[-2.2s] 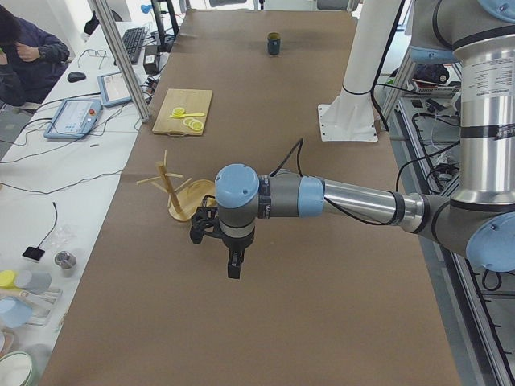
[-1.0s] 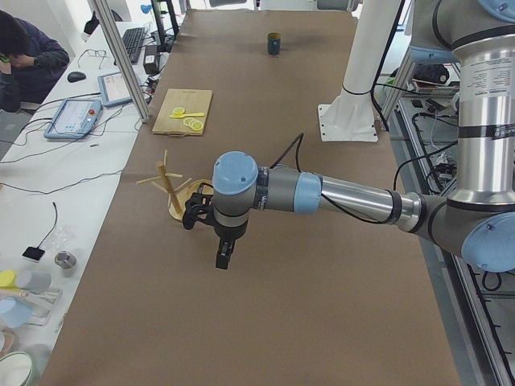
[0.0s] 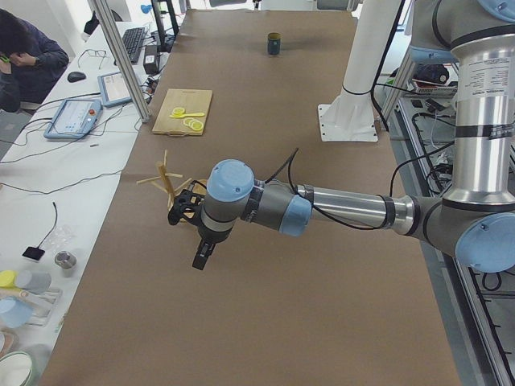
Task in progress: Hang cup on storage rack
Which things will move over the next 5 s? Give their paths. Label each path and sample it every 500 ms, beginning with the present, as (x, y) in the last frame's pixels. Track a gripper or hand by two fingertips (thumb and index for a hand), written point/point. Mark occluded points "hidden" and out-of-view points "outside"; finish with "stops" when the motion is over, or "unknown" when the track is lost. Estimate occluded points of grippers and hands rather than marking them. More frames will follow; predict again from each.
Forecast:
dark blue mug: (274, 43) (274, 43) (274, 43) (274, 43) (273, 43) (271, 41) (269, 39) (256, 51) (243, 62) (241, 80) (247, 99)
hand on the right: (13, 54)/(10, 58) (15, 54)/(13, 58) (17, 54)/(15, 58) (15, 53)/(13, 57) (14, 53)/(12, 57) (20, 52)/(17, 56) (27, 51)/(23, 55) stops
robot's right gripper: (257, 9)/(254, 4) (262, 22)/(260, 16) (272, 30)/(269, 23) (275, 35)/(271, 28) (275, 38)/(271, 31) (273, 37)/(272, 36) (268, 33)/(267, 33) (248, 32)/(248, 31) (238, 48)/(238, 48) (245, 72)/(245, 72) (253, 94)/(254, 94)

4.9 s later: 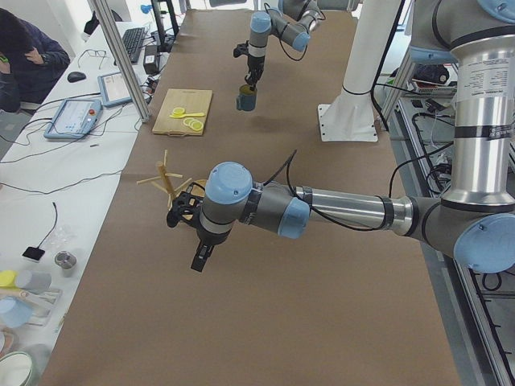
dark blue mug: (247, 98) (249, 104) (251, 109) (253, 115) stops
robot's left gripper: (198, 265)/(212, 237) (199, 266)/(212, 238) (199, 266)/(212, 238) (198, 263)/(211, 235) (194, 240)/(210, 214) (203, 195)/(222, 172) (218, 171)/(237, 151) (223, 156)/(240, 141) (229, 149)/(245, 137) (235, 139)/(251, 129) (237, 131)/(250, 123)
robot's right gripper: (252, 90)/(253, 90) (257, 103)/(258, 102) (256, 107)/(260, 103) (249, 97)/(257, 88) (238, 69)/(244, 61) (235, 43)/(237, 34) (243, 16)/(242, 8) (254, 6)/outside (262, 6)/outside stops

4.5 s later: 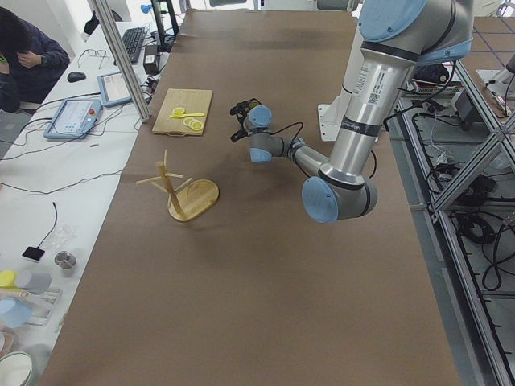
dark blue mug: (253, 115) (253, 115) (253, 115) (253, 115) (253, 113) (253, 110) (250, 107) (239, 104) (228, 100) (217, 94) (206, 88)
hand on the left: (6, 62)/(2, 58) (6, 56)/(2, 52) (6, 52)/(2, 46) (4, 53)/(1, 48) stops
hand on the right: (22, 53)/(18, 55) outside outside outside outside outside outside outside (83, 53)/(89, 48) (63, 42)/(66, 37) (26, 21)/(24, 16)
robot's left gripper: (235, 139)/(251, 129) (237, 131)/(250, 123) (237, 130)/(249, 123) (240, 128)/(251, 122) (243, 126)/(251, 122) (248, 123)/(249, 122) (248, 120)/(248, 120) (236, 119)/(236, 118) (228, 117)/(229, 116) (221, 112)/(221, 111) (214, 102)/(214, 101)

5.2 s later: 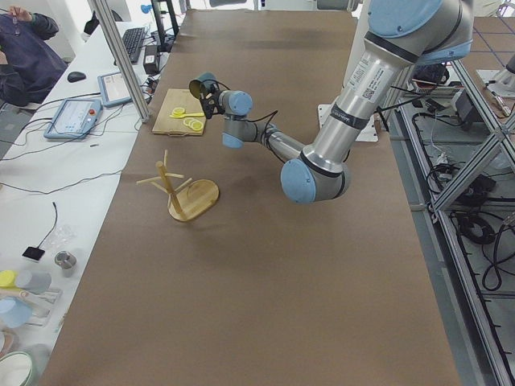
dark blue mug: (203, 85) (194, 91) (186, 97) (177, 102) (171, 120) (169, 131) (168, 140) (166, 150) (166, 152) stops
robot's left gripper: (213, 98)/(212, 98) (207, 90)/(206, 89) (193, 90)/(193, 89) (191, 105)/(190, 105) (185, 121)/(184, 120) (181, 130)/(180, 130) (181, 142)/(181, 141) (180, 149)/(179, 149) (180, 149)/(179, 149) (180, 149)/(179, 149) (188, 152)/(174, 149)

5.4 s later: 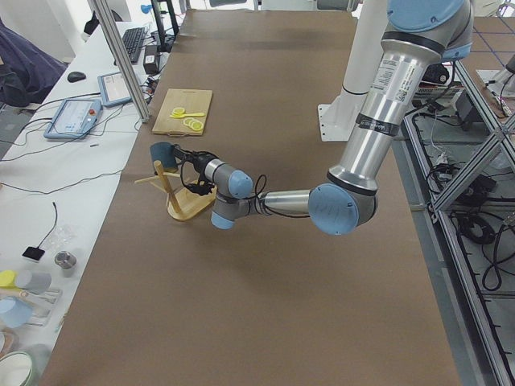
robot's left gripper: (192, 153)/(173, 147) (193, 149)/(175, 143) (194, 147)/(176, 142) (200, 137)/(183, 131) (210, 125)/(195, 115) (218, 124)/(209, 107) (218, 132)/(219, 111) (212, 148)/(224, 127) (206, 160)/(223, 144) (193, 181)/(212, 169) (184, 207)/(204, 195)

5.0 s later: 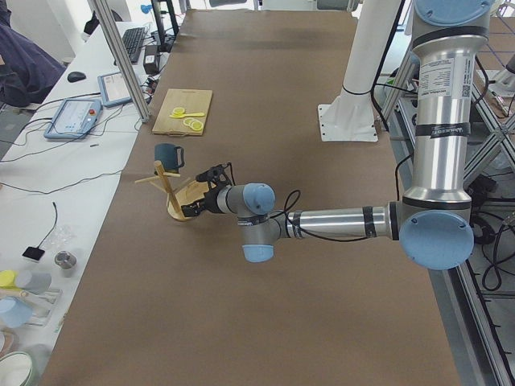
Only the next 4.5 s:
robot's left gripper: (183, 208)/(204, 197) (180, 225)/(201, 211) (176, 222)/(197, 208) (171, 245)/(190, 227) (177, 267)/(194, 247) (190, 276)/(205, 254) (211, 281)/(220, 255) (217, 276)/(223, 248) stops

